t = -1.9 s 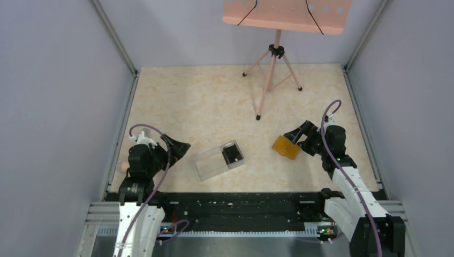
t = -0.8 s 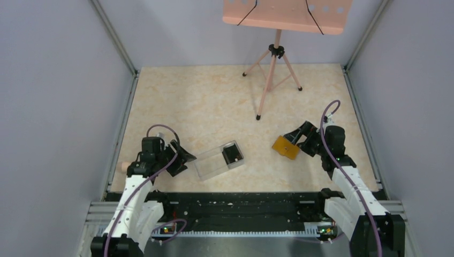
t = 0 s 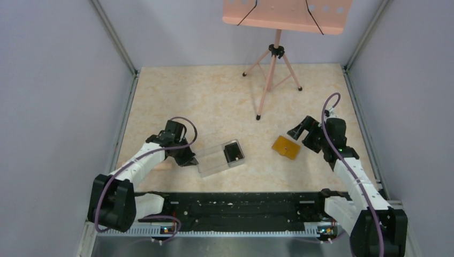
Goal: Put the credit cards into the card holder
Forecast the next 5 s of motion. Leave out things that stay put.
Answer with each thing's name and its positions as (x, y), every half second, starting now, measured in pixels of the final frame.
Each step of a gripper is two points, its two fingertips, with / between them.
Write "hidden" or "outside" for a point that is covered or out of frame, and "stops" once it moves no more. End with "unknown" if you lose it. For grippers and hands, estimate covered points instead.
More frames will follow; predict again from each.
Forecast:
yellow card holder: (287, 148) (287, 148) (287, 148) (283, 149) (272, 152) (264, 154) (261, 154) (262, 150) (261, 145) stops
clear plastic tray with black cards: (220, 158) (215, 146) (211, 144) (208, 142) (208, 142) (208, 142) (208, 142) hidden hidden (208, 142) (208, 142)
robot's left gripper: (197, 163)/(197, 163) (193, 151)/(193, 151) (179, 149)/(191, 144) (209, 148)/(219, 145) (240, 158)/(250, 155) (249, 160)/(258, 156) (254, 158)/(260, 155) (247, 151)/(257, 148) (248, 156)/(257, 153) (257, 152)/(257, 152) (255, 152)/(255, 152)
robot's right gripper: (289, 132)/(303, 141) (291, 139)/(307, 149) (291, 141)/(307, 150) (280, 137)/(296, 144) (267, 151)/(278, 155) (267, 153)/(274, 156) (265, 157)/(268, 159) (268, 154)/(268, 154) (266, 148)/(266, 148) (266, 150)/(266, 150) (264, 147)/(272, 150)

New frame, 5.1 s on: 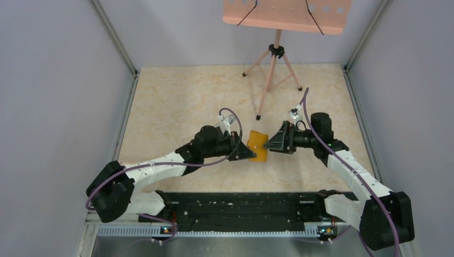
yellow card holder: (258, 146) (259, 148) (260, 150) (263, 156) (263, 156) (260, 156) (260, 157) (251, 153) (242, 149) (237, 143) (246, 158)
robot's left gripper: (255, 155)/(256, 155) (257, 157)/(257, 157) (248, 149)/(256, 149) (253, 154)/(264, 157) (255, 154)/(259, 155) (235, 152)/(240, 152) (239, 156)/(249, 156) (245, 156)/(249, 155) (240, 154)/(240, 154) (229, 137)/(229, 137) (234, 150)/(234, 150)
robot's right gripper: (263, 145)/(269, 148) (264, 143)/(264, 144) (266, 145)/(266, 145) (266, 150)/(266, 150) (266, 151)/(267, 151) (265, 152)/(265, 152) (265, 153)/(265, 153) (264, 154)/(264, 154) (261, 154)/(268, 156) (261, 143)/(270, 139) (257, 143)/(262, 133)

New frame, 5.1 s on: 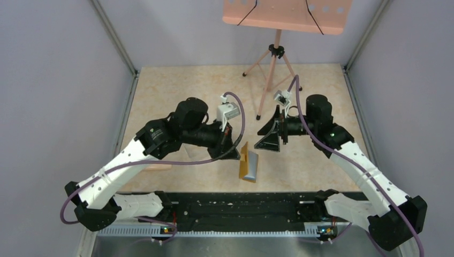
yellow card holder: (248, 163) (253, 168) (250, 169) (246, 169) (242, 164) (240, 159) (243, 161) (247, 162) (252, 149) (251, 150) (251, 154)
robot's left gripper: (240, 156)/(240, 156) (249, 158)/(249, 158) (242, 153)/(242, 153) (237, 144)/(237, 144) (239, 139)/(239, 139) (240, 139)/(240, 139) (243, 142)/(243, 142) (235, 135)/(246, 141) (216, 152)/(229, 153) (225, 159)/(237, 158) (227, 150)/(237, 151)
robot's right gripper: (254, 145)/(257, 133) (250, 151)/(247, 138) (253, 160)/(250, 150) (254, 161)/(250, 152) (249, 159)/(248, 154) (246, 152)/(246, 152) (245, 150)/(246, 147) (245, 149)/(245, 149) (252, 135)/(252, 135) (252, 135)/(252, 135) (252, 139)/(252, 139)

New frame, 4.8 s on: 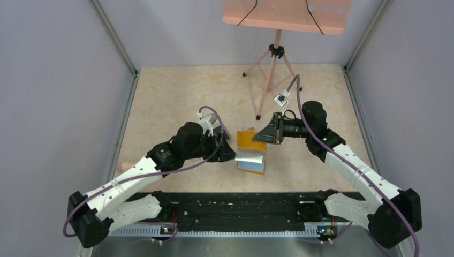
yellow card holder: (251, 152) (251, 157) (249, 156) (249, 156) (248, 156) (247, 158) (244, 162) (244, 166) (245, 173) (244, 165) (247, 157)
robot's left gripper: (226, 155)/(237, 155) (229, 147)/(240, 148) (238, 149)/(245, 150) (242, 150)/(242, 150) (239, 148)/(242, 149) (243, 147)/(244, 147) (240, 147)/(240, 147) (242, 155)/(242, 155) (247, 162)/(247, 162) (238, 159)/(244, 161) (234, 163)/(239, 164)
robot's right gripper: (252, 137)/(252, 137) (252, 142)/(252, 142) (251, 140)/(251, 140) (252, 138)/(252, 138) (251, 143)/(251, 143) (252, 148)/(252, 148) (251, 147)/(255, 149) (249, 155)/(257, 150) (249, 163)/(255, 156) (250, 155)/(250, 155) (252, 146)/(252, 146)

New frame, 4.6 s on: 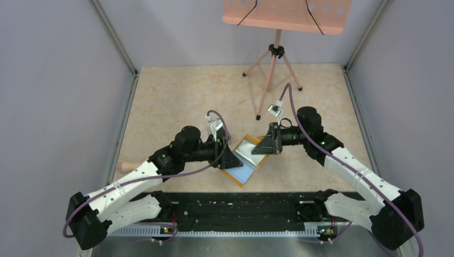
yellow card holder: (245, 160) (248, 157) (250, 153) (257, 155) (265, 155) (268, 166) (269, 167) (269, 168) (270, 168) (270, 168) (265, 166)
robot's left gripper: (236, 161)/(243, 163) (233, 162)/(239, 162) (226, 152)/(234, 153) (218, 155)/(229, 155) (224, 157)/(236, 156) (229, 155)/(240, 154) (228, 160)/(240, 158) (231, 164)/(243, 162) (258, 163)/(260, 163) (260, 168)/(260, 168) (255, 165)/(255, 165)
robot's right gripper: (251, 151)/(251, 151) (252, 147)/(252, 147) (255, 147)/(255, 147) (263, 148)/(264, 148) (271, 153)/(271, 153) (274, 162)/(278, 165) (278, 160)/(289, 168) (280, 157)/(285, 159) (269, 159)/(270, 160) (277, 163)/(277, 163) (271, 161)/(271, 161)

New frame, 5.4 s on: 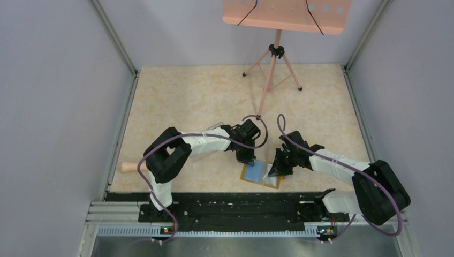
clear plastic tray with black cards: (208, 142) (208, 142) hidden (208, 142) (208, 142) (215, 140) (228, 147) stops
robot's left gripper: (253, 164)/(253, 164) (247, 167)/(247, 167) (240, 158)/(250, 157) (221, 147)/(233, 144) (214, 154)/(227, 150) (214, 159)/(228, 155) (215, 161)/(229, 157) (219, 156)/(235, 152) (227, 154)/(241, 150) (227, 156)/(241, 153) (232, 153)/(245, 151)
robot's right gripper: (269, 175)/(269, 175) (268, 174)/(268, 174) (264, 160)/(269, 160) (242, 138)/(253, 138) (228, 136)/(232, 136) (238, 137)/(238, 137) (252, 146)/(253, 146) (254, 149)/(259, 148) (270, 172)/(270, 172) (275, 180)/(275, 180) (271, 175)/(272, 175)

